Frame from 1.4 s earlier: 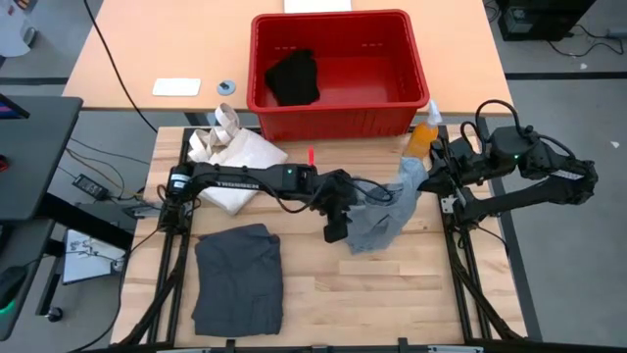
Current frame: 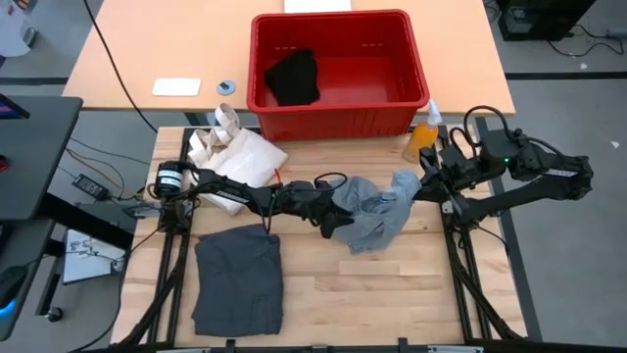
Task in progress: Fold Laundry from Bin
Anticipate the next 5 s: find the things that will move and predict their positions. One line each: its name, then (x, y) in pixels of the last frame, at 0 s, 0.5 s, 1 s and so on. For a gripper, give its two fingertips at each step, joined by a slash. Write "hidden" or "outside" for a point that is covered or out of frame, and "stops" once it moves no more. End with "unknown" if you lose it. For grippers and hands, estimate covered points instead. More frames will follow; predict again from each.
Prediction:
light blue t-shirt: (374, 210) (380, 216) (386, 223) (385, 226) (381, 224) (370, 203) (338, 176) (312, 181) (294, 192) (299, 192) (288, 194)
robot's left gripper: (351, 216)/(354, 222) (356, 238)/(355, 241) (359, 225)/(359, 229) (367, 228)/(366, 243) (366, 237)/(366, 239) (330, 192)/(330, 192) (284, 131)/(284, 131) (263, 98)/(263, 99) (286, 140)/(286, 140) (267, 126)/(267, 127) (253, 130)/(252, 131)
robot's right gripper: (405, 199)/(405, 198) (421, 204)/(421, 204) (432, 206)/(431, 206) (412, 201)/(411, 201) (408, 199)/(407, 198) (424, 183)/(423, 182) (405, 169)/(405, 168) (396, 190)/(395, 185) (363, 224)/(362, 216) (334, 229)/(332, 215) (323, 212)/(320, 194)

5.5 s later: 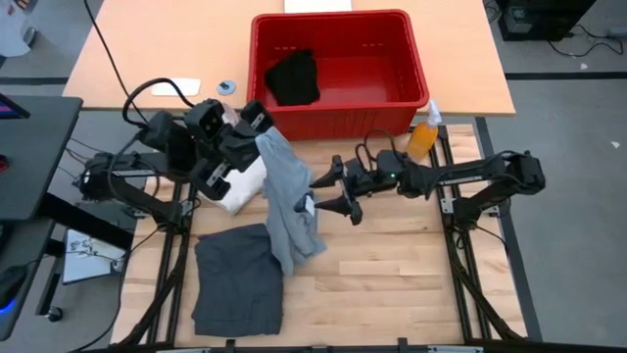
light blue t-shirt: (291, 201) (289, 191) (282, 186) (279, 178) (275, 168) (279, 158) (284, 145) (285, 144) (292, 148) (320, 174) (351, 200)
robot's left gripper: (270, 140)/(270, 141) (265, 123)/(265, 124) (255, 114)/(254, 115) (251, 98)/(251, 99) (230, 82)/(230, 83) (247, 72)/(248, 73) (260, 61)/(261, 62) (256, 59)/(257, 60) (257, 59)/(257, 60) (329, 111)/(329, 112) (314, 161)/(314, 162)
robot's right gripper: (315, 204)/(309, 185) (330, 231)/(316, 213) (315, 238)/(306, 219) (307, 239)/(300, 221) (304, 230)/(301, 219) (302, 225)/(300, 216) (303, 219)/(300, 210) (299, 205)/(299, 186) (301, 211)/(301, 210) (362, 207)/(362, 206) (421, 190)/(421, 189)

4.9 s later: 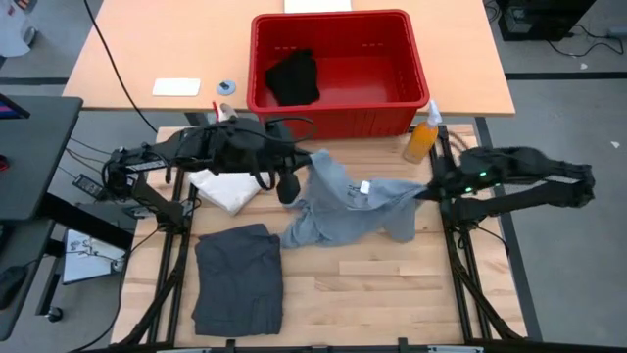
light blue t-shirt: (348, 203) (364, 186) (374, 142) (378, 119) (375, 105) (377, 101) (378, 131) (375, 153) (369, 164) (364, 178) (360, 193)
robot's left gripper: (317, 158)/(317, 158) (327, 141)/(327, 142) (284, 78)/(284, 79) (256, 42)/(257, 43) (273, 38)/(274, 39) (261, 30)/(261, 31) (256, 76)/(255, 76) (261, 80)/(260, 81) (264, 25)/(264, 26) (271, 82)/(271, 83) (306, 220)/(306, 220)
robot's right gripper: (413, 197)/(413, 197) (442, 167)/(442, 166) (514, 94)/(514, 93) (530, 72)/(530, 71) (520, 56)/(521, 55) (535, 44)/(536, 43) (549, 86)/(549, 84) (532, 103)/(531, 102) (526, 53)/(527, 52) (504, 93)/(505, 92) (463, 204)/(463, 203)

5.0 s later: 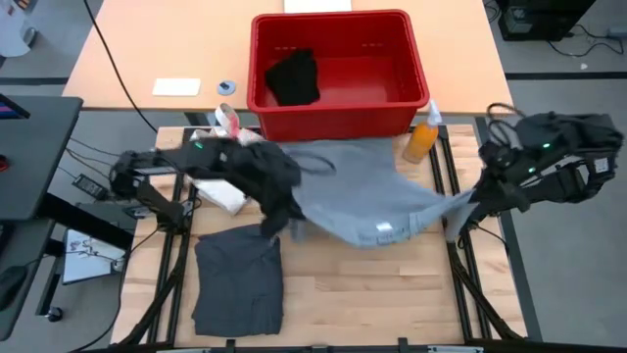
light blue t-shirt: (360, 193) (357, 216) (352, 223) (351, 230) (350, 231) (349, 232) stops
robot's left gripper: (306, 220)/(306, 220) (320, 278)/(320, 279) (318, 296)/(318, 296) (316, 305)/(316, 306) (312, 309)/(309, 325) (302, 333)/(297, 348) (320, 318)/(319, 332) (318, 317)/(318, 333) (321, 328)/(321, 342) (320, 344)/outside (319, 340)/(320, 351)
robot's right gripper: (463, 204)/(463, 203) (462, 231)/(462, 230) (481, 257)/(479, 252) (472, 260)/(470, 253) (470, 262)/(467, 255) (465, 261)/(462, 254) (440, 269)/(437, 261) (403, 289)/(401, 278) (389, 313)/(390, 304) (382, 296)/(383, 287) (380, 292)/(380, 287)

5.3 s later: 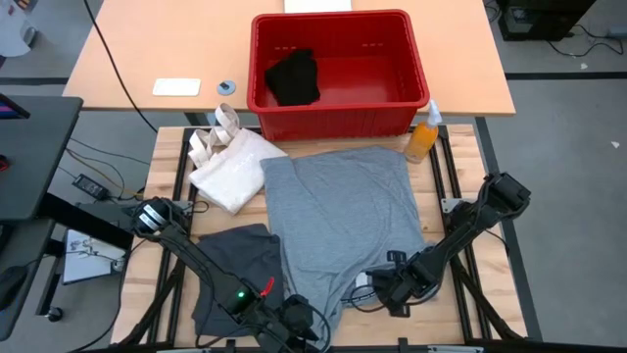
light blue t-shirt: (348, 237) (351, 246) (353, 252) stops
robot's left gripper: (318, 340)/(319, 351) (318, 339)/(319, 351) (319, 337)/(320, 349) (320, 335)/(321, 347) outside (287, 324)/(287, 336) (292, 319)/(287, 329) (295, 321)/(288, 330) stops
robot's right gripper: (389, 291)/(389, 290) (423, 324)/(422, 323) (443, 348)/(440, 344) (416, 351)/(411, 339) (379, 337)/(377, 324) (363, 330)/(362, 318) stops

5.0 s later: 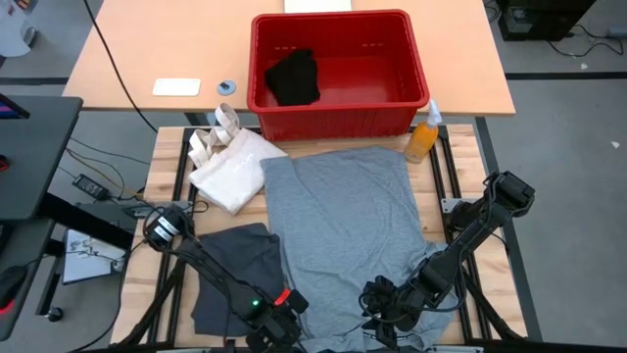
robot's left gripper: (292, 325)/(287, 330) (292, 323)/(291, 324) (284, 340)/(283, 340) (287, 350)/(287, 350) (294, 341)/(294, 341) (300, 339)/(300, 339) (309, 329)/(309, 329) (319, 319)/(319, 319) (302, 333)/(302, 338) (302, 346)/outside (312, 330)/(315, 341)
robot's right gripper: (363, 329)/(363, 318) (361, 328)/(362, 317) (362, 329)/(363, 318) (361, 332)/(361, 320) (343, 326)/(343, 315) (328, 333)/(327, 319) (324, 341)/(323, 327) (321, 332)/(321, 328) (327, 327)/(327, 326) (325, 327)/(325, 327) (319, 330)/(319, 329)

